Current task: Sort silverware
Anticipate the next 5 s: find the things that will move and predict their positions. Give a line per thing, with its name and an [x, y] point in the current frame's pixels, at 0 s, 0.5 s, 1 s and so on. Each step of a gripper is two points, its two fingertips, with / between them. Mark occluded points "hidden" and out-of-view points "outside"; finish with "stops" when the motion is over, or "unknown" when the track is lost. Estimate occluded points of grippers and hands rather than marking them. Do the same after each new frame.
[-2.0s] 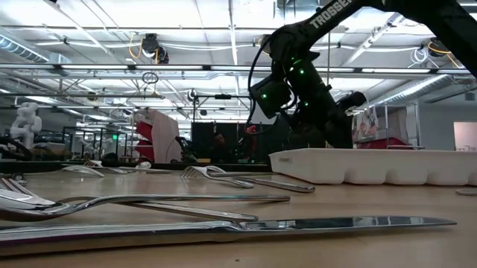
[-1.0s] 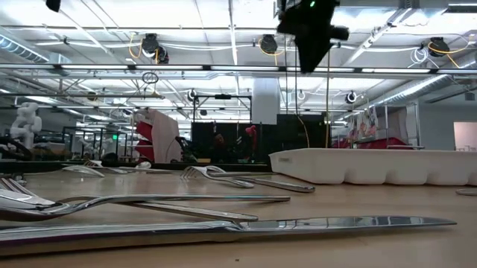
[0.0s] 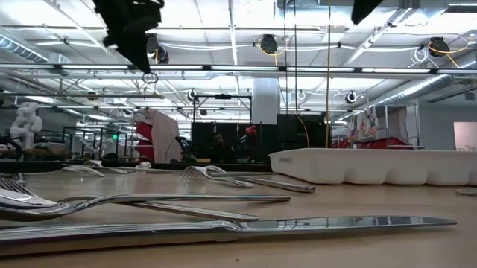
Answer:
robot's left gripper: [150, 75]/[151, 75] [151, 115]/[152, 115] [148, 142]/[146, 143] [132, 157]/[131, 158] [129, 163]/[128, 165] [124, 174]/[123, 175] [127, 168]/[127, 168] [149, 141]/[149, 141] [180, 111]/[180, 111] [144, 142]/[145, 143] [129, 163]/[129, 164]
robot's right gripper: [355, 21]/[357, 23] outside outside outside outside outside outside outside outside/[401, 1] stops

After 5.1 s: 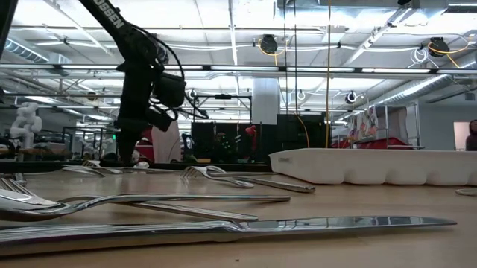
silver table knife: [145, 170] [145, 170] [142, 170] [145, 152] [201, 96] [255, 80] [307, 86] [335, 104] [357, 118] [375, 129] [389, 139]
robot's left gripper: [125, 164]/[124, 166] [114, 176]/[114, 178] [116, 174]/[116, 175] [128, 156]/[129, 157] [203, 98]/[204, 98] [256, 84]/[256, 85] [303, 89]/[303, 91] [348, 90]/[346, 93] [377, 107]/[376, 111] [382, 131]/[380, 135] [388, 137]/[386, 141]
robot's right gripper: outside/[400, 4] outside/[400, 4] outside/[398, 3] outside/[396, 4] outside/[396, 6] outside/[395, 6] outside/[395, 7] outside/[395, 6] outside/[391, 4] outside/[387, 1] outside

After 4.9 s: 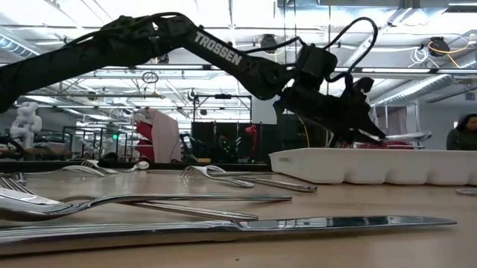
robot's left gripper: [386, 136]/[385, 140] [391, 151]/[389, 155] [391, 146]/[387, 156] [366, 67]/[366, 76] [218, 48]/[221, 49] [140, 69]/[144, 70] [94, 93]/[92, 91] [53, 78]/[55, 71] outside outside outside
robot's right gripper: outside outside outside outside outside outside/[370, 7] outside/[366, 8] outside/[361, 4] stops

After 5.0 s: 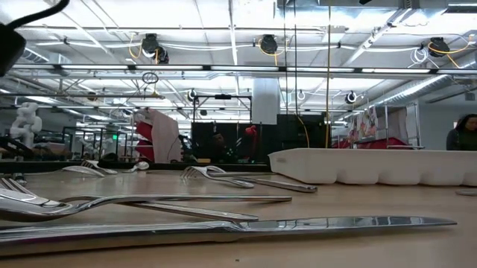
silver fork: hidden hidden [49, 62] [148, 70] [247, 78] [346, 86] [346, 110] [345, 133] [345, 147] hidden hidden
robot's left gripper: outside outside [73, 70]/[74, 69] [218, 37]/[219, 37] [296, 64]/[296, 64] [341, 81]/[341, 81] [350, 110]/[351, 110] [352, 130]/[352, 130] [349, 142]/[350, 141] [343, 145]/[348, 142] [337, 132]/[345, 127]
robot's right gripper: outside/[360, 4] outside/[360, 4] outside/[360, 3] outside stops

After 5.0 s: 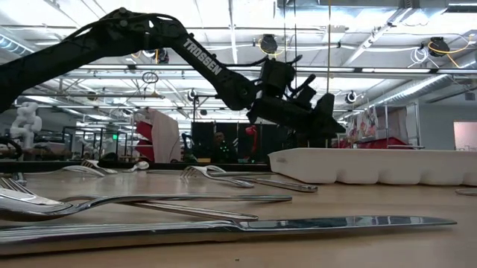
silver fork: [217, 177] [217, 177] [217, 177] [217, 177] [217, 177] [217, 177] [217, 177] [219, 177] [228, 174] [221, 158] [218, 130]
silver table knife: [276, 184] [276, 184] [276, 184] [276, 184] [276, 184] [276, 184] [276, 184] [278, 184] [291, 182] [299, 181] [299, 181]
robot's left gripper: [337, 132]/[345, 127] [300, 72]/[301, 64] [211, 51]/[209, 39] [168, 7]/outside outside outside outside outside outside stops
robot's right gripper: outside outside [342, 15]/[348, 23] [246, 83]/[256, 88] [204, 137]/[217, 139] [200, 149]/[212, 148] [195, 154]/[207, 149] [185, 162]/[202, 155] [211, 184]/[225, 176] [216, 178]/[216, 178] [183, 85]/[183, 85]

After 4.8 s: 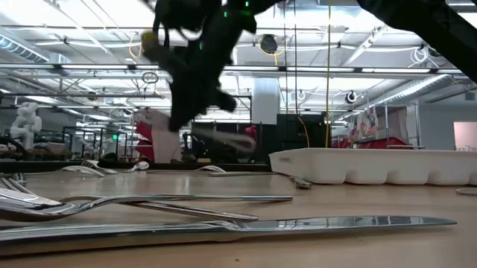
silver fork: [198, 132] [248, 127] [299, 122] [349, 117] [369, 146] [369, 147] [366, 144] [364, 145] [361, 147] hidden hidden
robot's left gripper: outside outside outside outside [183, 3]/outside [185, 5]/outside [188, 2]/outside outside [189, 0]/outside [190, 0]/outside [215, 73]/[224, 69]
robot's right gripper: [173, 126]/[174, 126] [250, 49]/[250, 49] [312, 66]/[312, 66] [334, 117]/[334, 117] [347, 138]/[347, 138] [346, 139]/[346, 139] [345, 139]/[345, 139] [346, 141]/[347, 142] [342, 132]/[346, 141] [324, 96]/[328, 106] [344, 44]/[349, 50]

